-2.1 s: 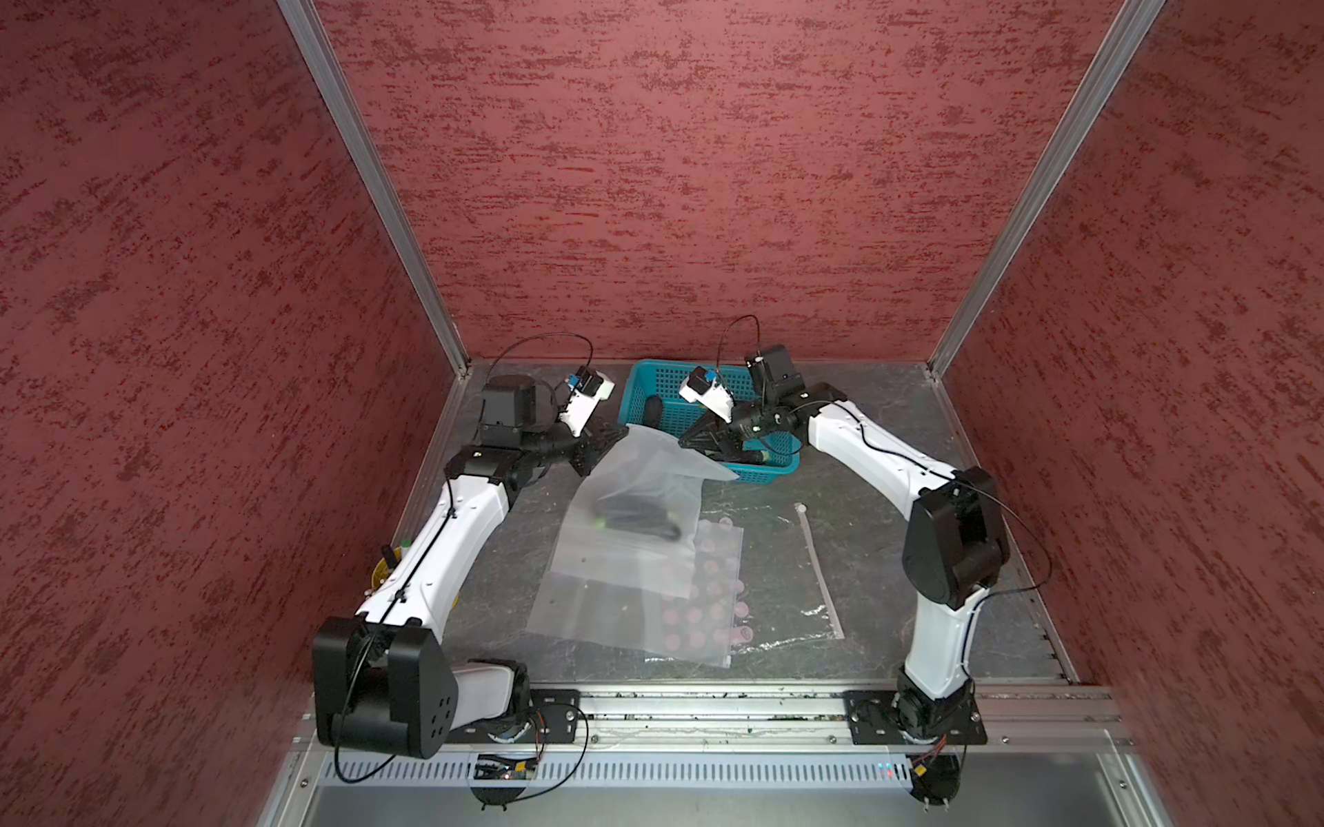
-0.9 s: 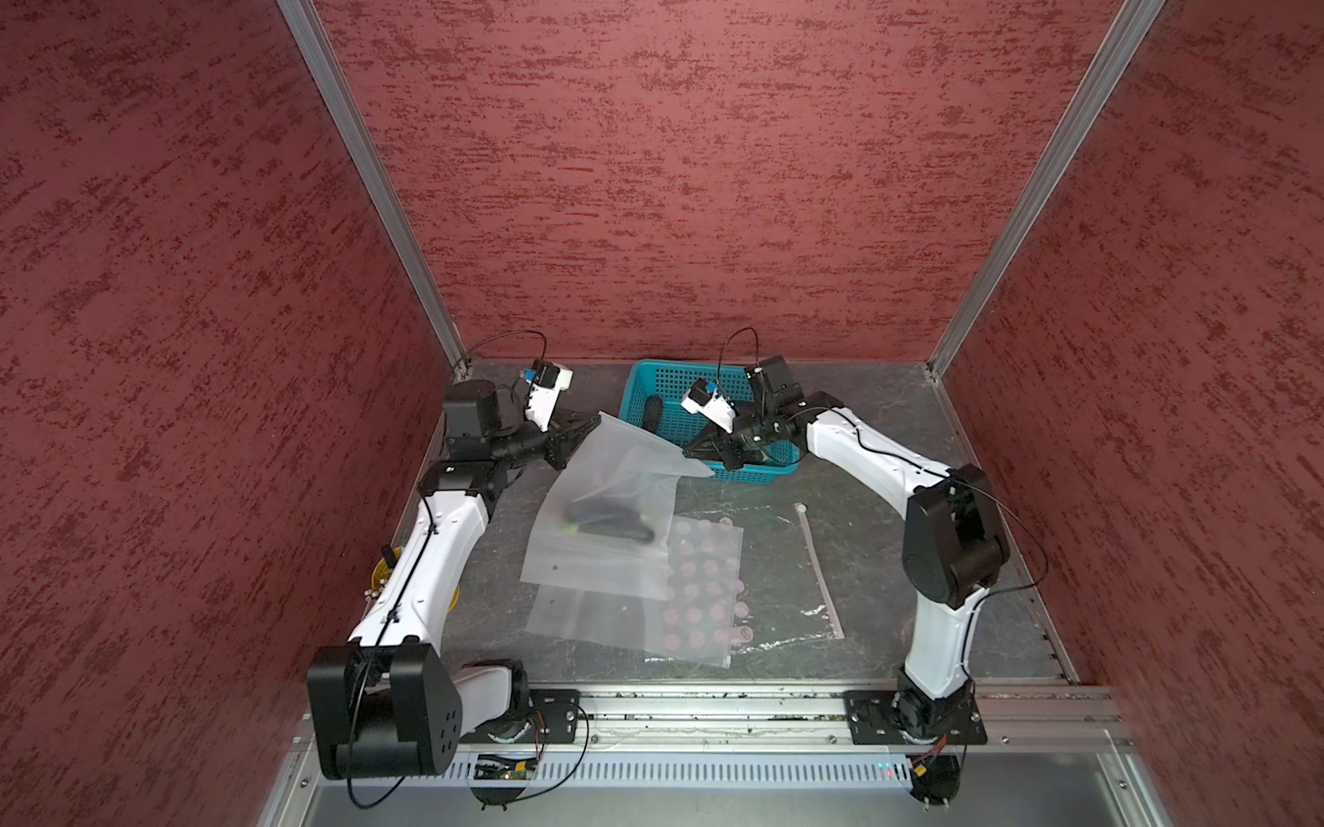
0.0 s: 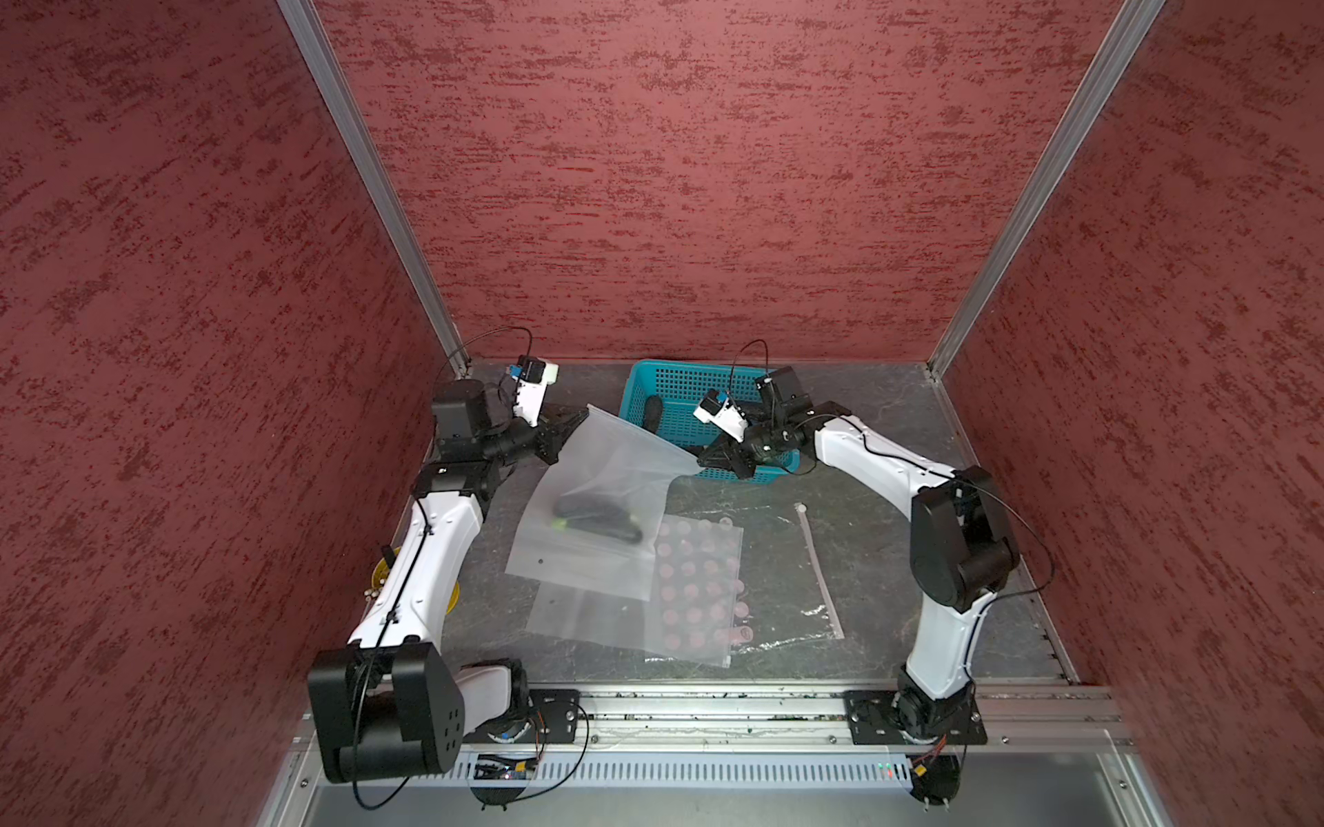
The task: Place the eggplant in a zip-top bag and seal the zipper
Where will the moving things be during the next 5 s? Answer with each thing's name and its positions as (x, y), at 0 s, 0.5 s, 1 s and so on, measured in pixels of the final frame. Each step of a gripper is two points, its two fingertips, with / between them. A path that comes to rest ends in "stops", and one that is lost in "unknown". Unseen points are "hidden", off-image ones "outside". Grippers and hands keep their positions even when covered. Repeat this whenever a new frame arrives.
frosted zip-top bag: (596, 502) (604, 502) (597, 497) (590, 492) (548, 458) (532, 442) stops
dark purple eggplant: (598, 519) (604, 517) (597, 514) (590, 511) (548, 478) (530, 463) (528, 458) stops
robot's left gripper: (586, 410)/(586, 410) (601, 413)/(601, 413) (595, 412)/(595, 412) (556, 401)/(556, 401) (505, 371)/(505, 371) (487, 353)/(487, 353) (473, 366)/(498, 357) (506, 388)/(540, 378) (563, 427)/(595, 413) (596, 439)/(628, 428) (607, 460)/(640, 451)
robot's right gripper: (702, 461)/(703, 458) (707, 444)/(715, 428) (711, 436)/(731, 416) (724, 426)/(749, 410) (726, 421)/(751, 407) (727, 427)/(753, 413) (727, 429)/(753, 415) (730, 435)/(760, 423) (740, 433)/(775, 426) (740, 425)/(777, 422) (732, 423)/(772, 419)

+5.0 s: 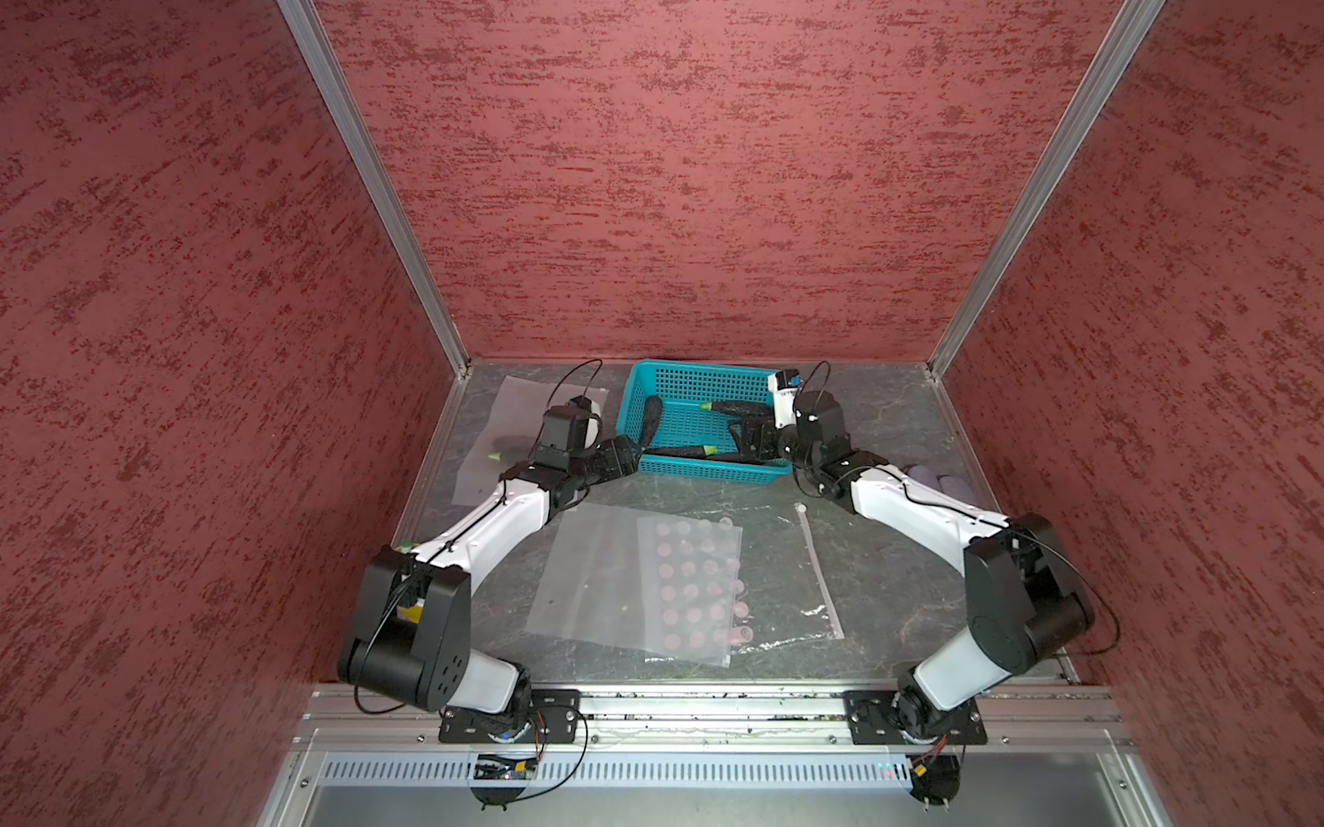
frosted zip-top bag: (637, 583) (637, 583) (637, 583) (637, 583) (637, 583) (637, 583) (627, 581) (612, 577) stops
robot's left gripper: (607, 460)/(640, 451) (614, 465)/(646, 456) (670, 526)/(705, 524) (696, 583)/(735, 590) (703, 592)/(742, 604) (702, 592)/(725, 595) (679, 582)/(711, 589) (668, 564)/(705, 574) (668, 574)/(699, 583) (676, 572)/(686, 574) (677, 574)/(677, 574)
robot's right gripper: (732, 423)/(772, 419) (722, 415)/(762, 411) (739, 447)/(780, 445) (748, 481)/(788, 480) (761, 489)/(801, 489) (767, 484)/(805, 486) (765, 487)/(803, 488) (764, 493)/(801, 494) (761, 497)/(797, 498) (758, 501)/(794, 502) (752, 507)/(786, 508)

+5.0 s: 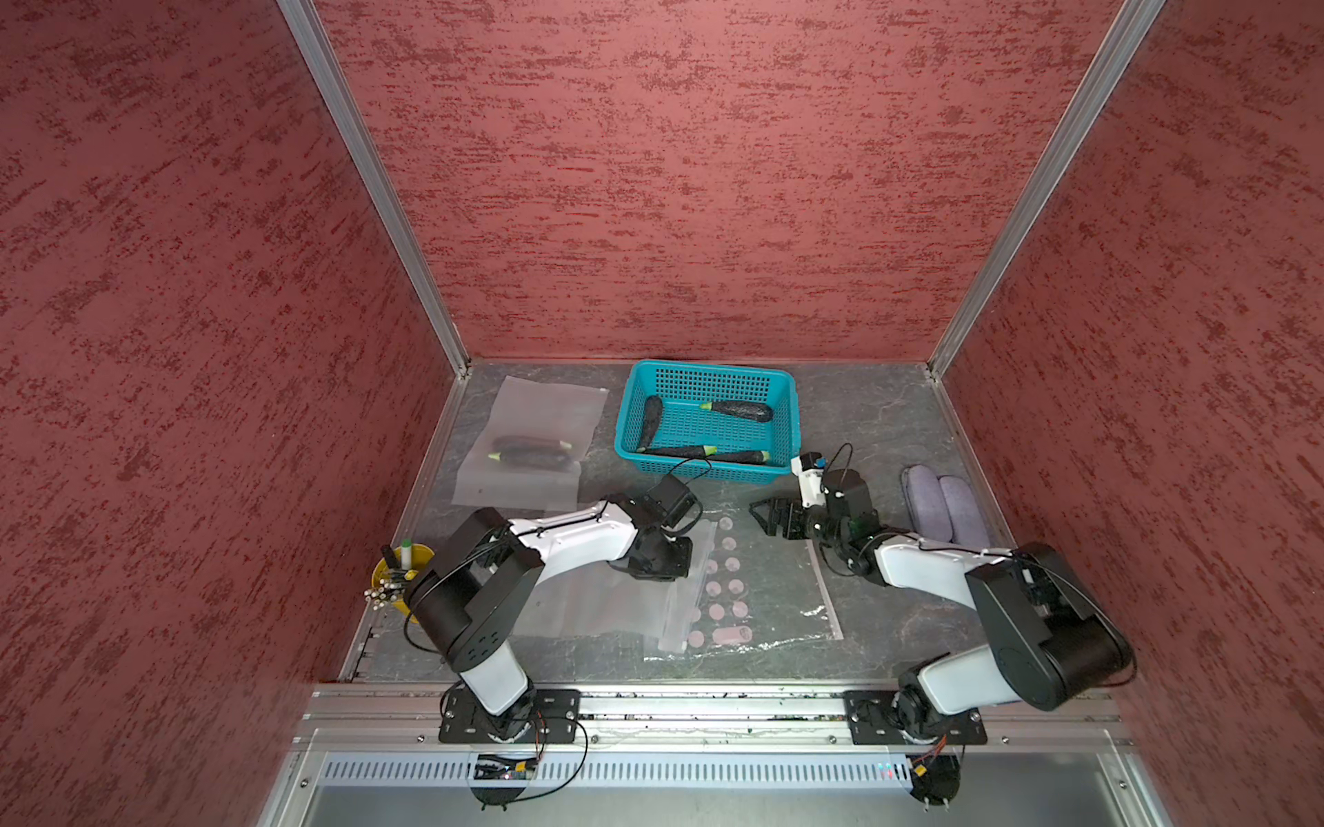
frosted zip-top bag: (606, 575) (615, 561) (621, 551) (626, 548) (632, 545) stops
robot's left gripper: (677, 574)/(677, 574) (671, 541)/(671, 541) (668, 527)/(668, 527) (668, 519)/(668, 519) (672, 516)/(672, 516) (667, 516)/(667, 516) (664, 515)/(689, 504) (675, 512)/(701, 502) (671, 510)/(693, 503) (665, 514)/(684, 509) (669, 519)/(694, 514)
robot's right gripper: (752, 507)/(786, 508) (728, 518)/(751, 516) (701, 515)/(711, 513) (701, 506)/(702, 506) (698, 508)/(705, 507) (700, 514)/(700, 514) (699, 499)/(700, 499) (694, 507)/(695, 506) stops

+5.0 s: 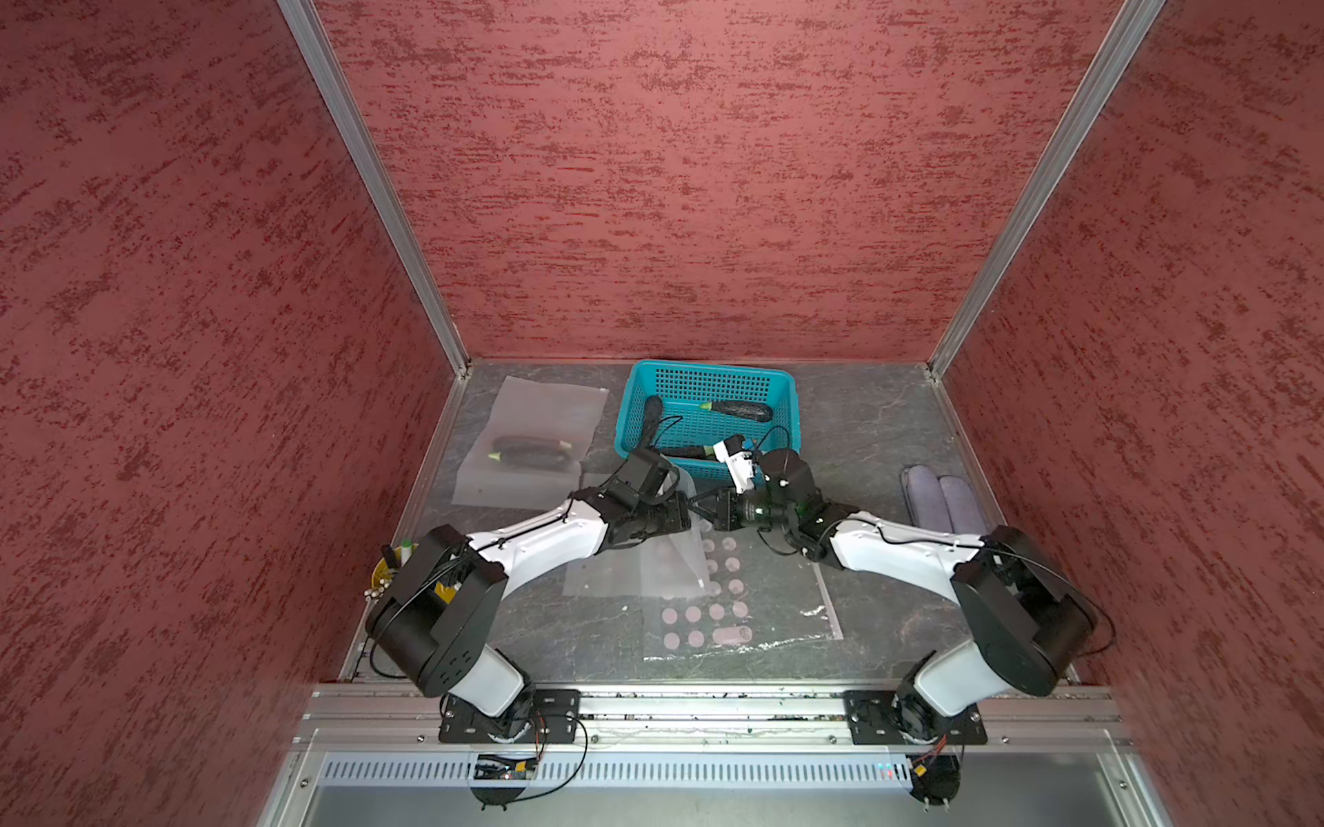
robot's left gripper: (669, 519)/(694, 514) (667, 520)/(674, 519) (667, 521)/(671, 520) (660, 519)/(660, 519) (647, 502)/(647, 502) (656, 522)/(656, 522) (659, 511)/(659, 511) (648, 509)/(648, 509) (638, 507)/(638, 507) stops
robot's right gripper: (687, 504)/(688, 504) (698, 505)/(699, 505) (697, 508)/(697, 508) (693, 516)/(694, 515) (693, 500)/(693, 500) (682, 506)/(689, 504) (705, 447)/(724, 444) (722, 424)/(748, 416) (727, 441)/(749, 423) (728, 461)/(747, 444) (727, 450)/(741, 441)

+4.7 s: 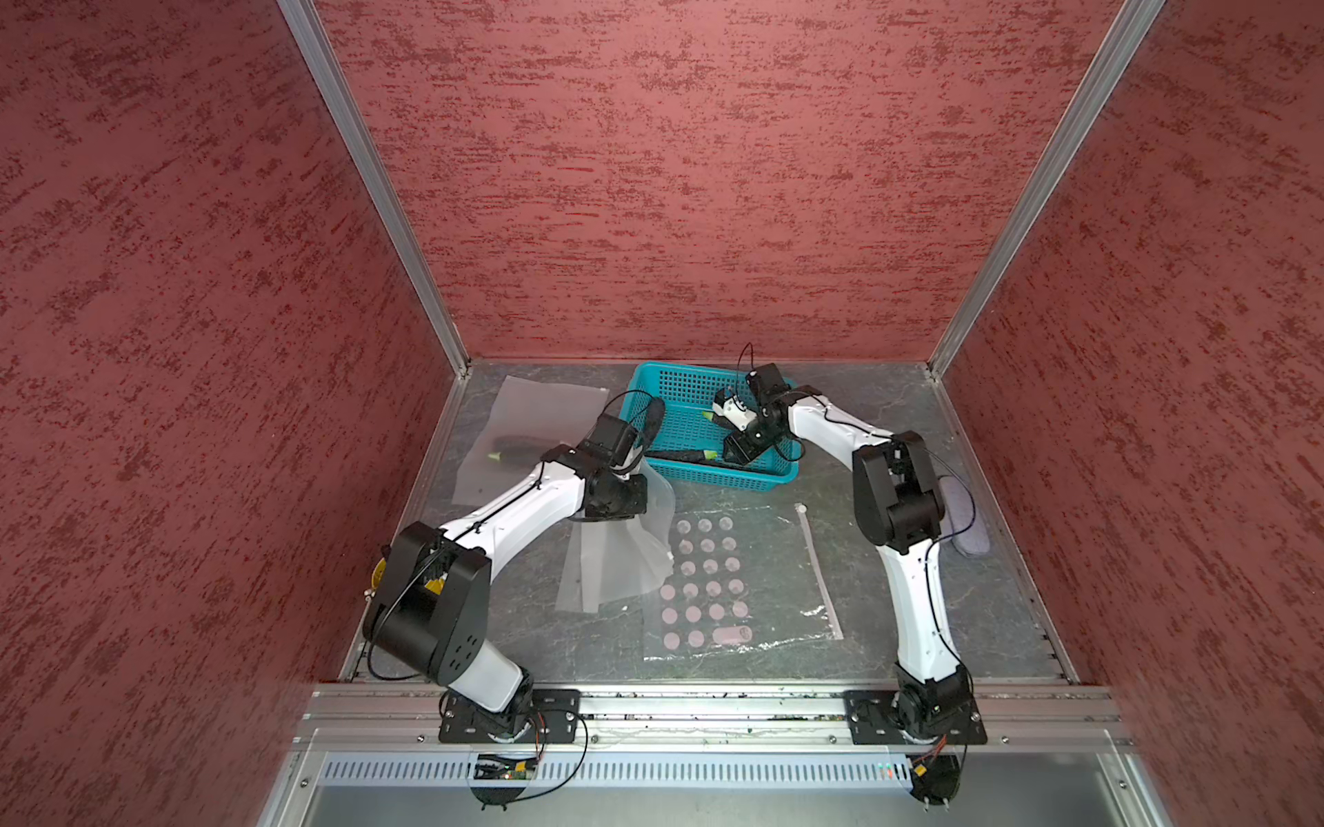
dark purple eggplant: (739, 459) (739, 460) (735, 461) (728, 461) (727, 462) (728, 463) (728, 463) (728, 462) (728, 456) (727, 418) (722, 384)
robot's right gripper: (728, 456)/(744, 445) (723, 450)/(742, 438) (725, 463)/(744, 443) (722, 480)/(740, 457) (722, 470)/(735, 456) (728, 431)/(741, 421) (720, 448)/(737, 434) (714, 465)/(729, 453) (717, 462)/(728, 454) (713, 409)/(725, 402) (708, 362)/(718, 356)

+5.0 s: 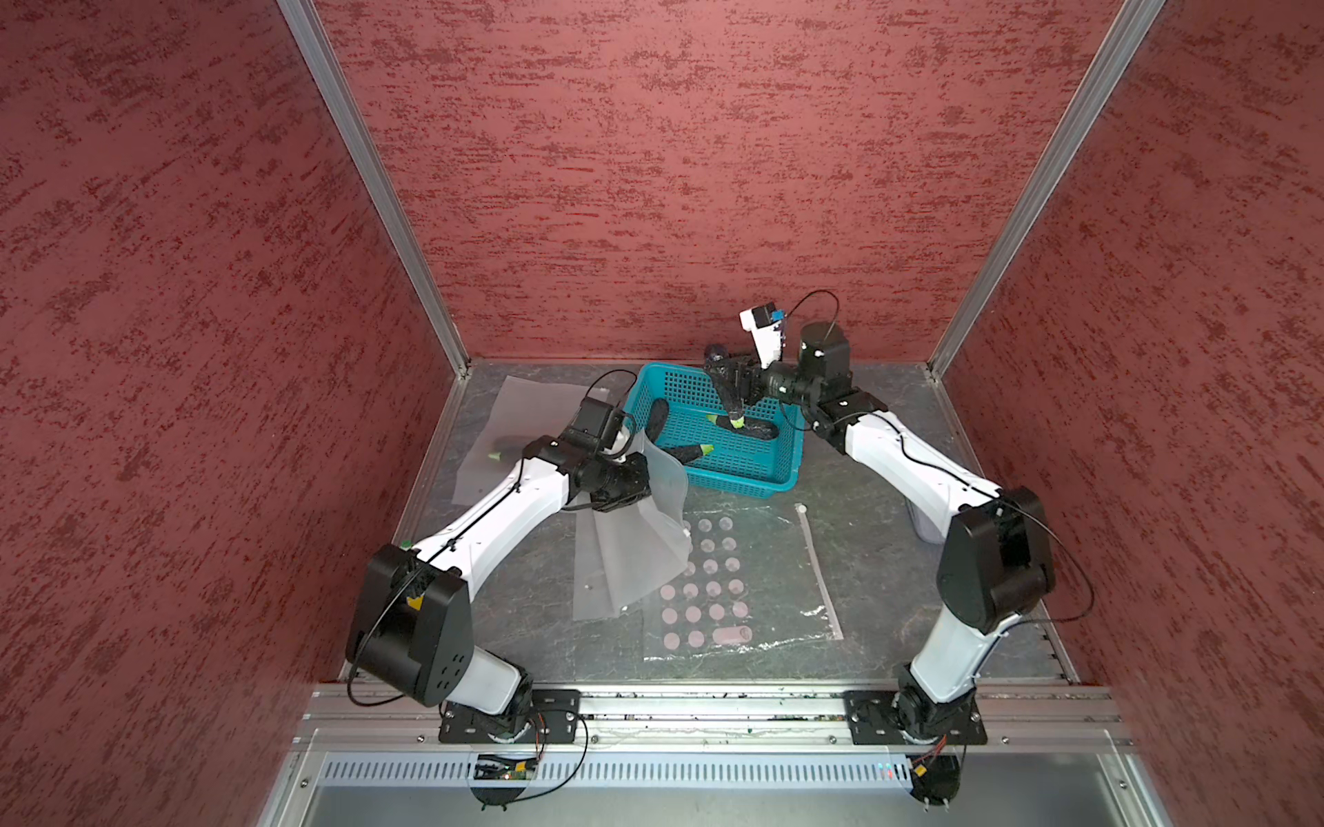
frosted zip-top bag: (629, 527) (637, 522) (643, 516) (636, 501) (631, 494) (630, 496) (628, 496) (628, 498) (625, 502) (618, 508) (613, 512)
dark purple eggplant: (724, 382) (698, 401) (674, 420) (666, 441) (659, 454) (656, 459) (649, 473) (638, 490) (628, 508) (615, 524) (611, 528)
robot's left gripper: (649, 492)/(649, 492) (653, 475)/(653, 475) (658, 463)/(658, 463) (648, 455)/(648, 455) (645, 453)/(645, 453) (641, 457)/(641, 457) (635, 459)/(635, 459) (635, 462)/(635, 462) (629, 471)/(629, 471) (616, 485)/(616, 485) (610, 488)/(610, 488)
robot's right gripper: (708, 365)/(719, 359) (685, 366)/(689, 359) (668, 399)/(671, 390) (661, 429)/(666, 418) (655, 444)/(663, 429) (653, 446)/(661, 435) (643, 455)/(663, 432) (654, 441)/(674, 419) (685, 426)/(709, 408) (706, 425)/(732, 402) (695, 442)/(712, 415)

